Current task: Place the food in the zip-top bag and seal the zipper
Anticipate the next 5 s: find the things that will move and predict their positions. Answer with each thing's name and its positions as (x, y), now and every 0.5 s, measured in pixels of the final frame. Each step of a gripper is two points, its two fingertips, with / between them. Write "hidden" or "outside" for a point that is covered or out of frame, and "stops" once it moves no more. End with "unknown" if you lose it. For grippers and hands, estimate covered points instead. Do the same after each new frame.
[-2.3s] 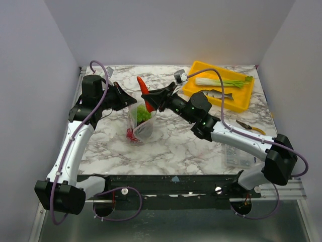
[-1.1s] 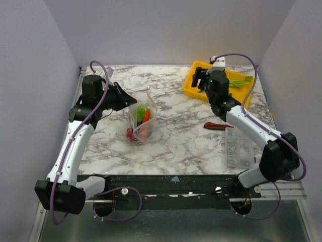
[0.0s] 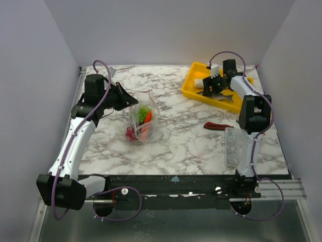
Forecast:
grey fish: (215, 96) (220, 93) (223, 92) (225, 92) (226, 92) (224, 66) (161, 84) (152, 93) (150, 101) (146, 110) (146, 112)
robot's right gripper: (202, 95)/(211, 91) (205, 89)/(210, 86) (213, 84)/(221, 85) (212, 90)/(223, 88) (216, 87)/(221, 86) (221, 60)/(226, 60) (163, 73)/(163, 74) (158, 86)/(158, 88) (146, 96)/(149, 98) (144, 105)/(148, 107) (137, 105)/(149, 107)

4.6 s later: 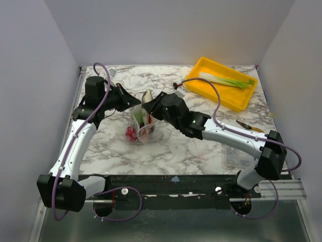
clear zip-top bag: (141, 119) (141, 119) (141, 119) (143, 118) (149, 118) (154, 118) (154, 121) (155, 125) (155, 126) (154, 126) (151, 126)
orange carrot: (147, 126) (147, 126) (147, 126) (148, 126) (154, 126) (159, 127) (160, 130) (161, 132) (162, 133) (160, 134) hidden
grey fish: (146, 111) (146, 112) (145, 114) (145, 115) (151, 116) (155, 118) (155, 121) (156, 125) (156, 127) (155, 128) hidden
green lettuce: (140, 119) (140, 119) (140, 119) (141, 119) (146, 120) (150, 121) (151, 124) (151, 126) (151, 127) (150, 126) (153, 122)
red tomato: (132, 134) (132, 133) (131, 133) (134, 134) (145, 136) (154, 138) (157, 141) (159, 144) (160, 146) (159, 146) hidden
robot's left gripper: (140, 101)/(140, 101) (140, 101)/(140, 101) (140, 101)/(140, 101) (140, 101)/(140, 101) (145, 100)/(145, 100) (150, 110)/(150, 110) (149, 111)/(154, 112) (146, 110)/(155, 111) (141, 99)/(153, 92) (147, 95)/(150, 93) (145, 95)/(145, 95)
robot's right gripper: (144, 106)/(148, 108) (137, 104)/(149, 106) (152, 103)/(161, 100) (148, 101)/(148, 101) (150, 99)/(150, 99) (156, 98)/(156, 98) (151, 103)/(151, 103) (150, 104)/(150, 104) (149, 105)/(149, 105) (145, 104)/(145, 104) (124, 122)/(140, 113)

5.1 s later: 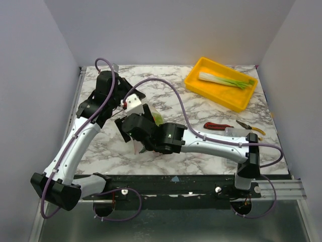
clear zip-top bag: (149, 126) (152, 126) (160, 124) (168, 120) (170, 123) stops
orange carrot: hidden hidden (168, 127) (176, 120) (178, 123) (180, 126) (176, 120) stops
grey fish: hidden hidden (161, 123) (169, 120) (170, 122) stops
green lettuce: (154, 121) (153, 123) (155, 125) (163, 126) (164, 129) (164, 132) (159, 133) stops
red tomato: hidden hidden (164, 141) (176, 137) (178, 139) (180, 140) (176, 135) stops
robot's left gripper: (144, 96)/(144, 95) (139, 97)/(140, 96) (121, 99)/(134, 94) (141, 99)/(149, 107) (148, 95)/(149, 104) (151, 104)/(151, 106) (149, 110)/(149, 110) stops
robot's right gripper: (124, 127)/(140, 118) (141, 114)/(141, 114) (158, 102)/(158, 102) (164, 112)/(164, 112) (164, 115)/(164, 115) (164, 115)/(164, 115) (159, 113)/(163, 105) (143, 115)/(145, 109) (143, 112)/(145, 109) (142, 109)/(143, 108) (147, 107)/(147, 107)

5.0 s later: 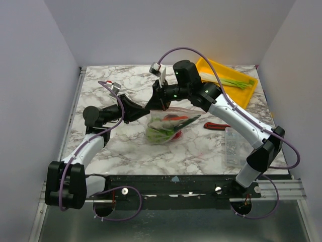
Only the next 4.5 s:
clear zip-top bag: (170, 124) (165, 124) (159, 124) (158, 123) (153, 116) (142, 107) (135, 109) (130, 112) stops
orange carrot: (175, 118) (172, 122) (169, 124) (168, 122) (162, 115) (149, 104) hidden hidden hidden hidden
grey fish: (172, 124) (167, 124) (162, 122) (160, 119) (154, 113) (142, 100) (128, 100) (124, 103) stops
green lettuce: (159, 133) (155, 133) (153, 133) (152, 133) (148, 128) (143, 120) (134, 115) (129, 118) stops
red tomato: (175, 134) (173, 138) (170, 139) (169, 137) (165, 131) (158, 122) (153, 113) (148, 113) stops
robot's left gripper: (149, 110)/(149, 110) (140, 105)/(140, 105) (133, 106)/(133, 106) (132, 107)/(132, 107) (130, 104)/(130, 104) (118, 95)/(118, 95) (109, 101)/(112, 98) (99, 96)/(112, 86) (126, 88)/(141, 94) (108, 95)/(123, 112)
robot's right gripper: (146, 108)/(146, 108) (168, 108)/(168, 108) (186, 111)/(186, 111) (184, 109)/(185, 109) (175, 106)/(186, 98) (185, 93)/(200, 90) (201, 94)/(218, 92) (212, 93)/(232, 92) (240, 93)/(260, 94) (254, 87)/(271, 93)

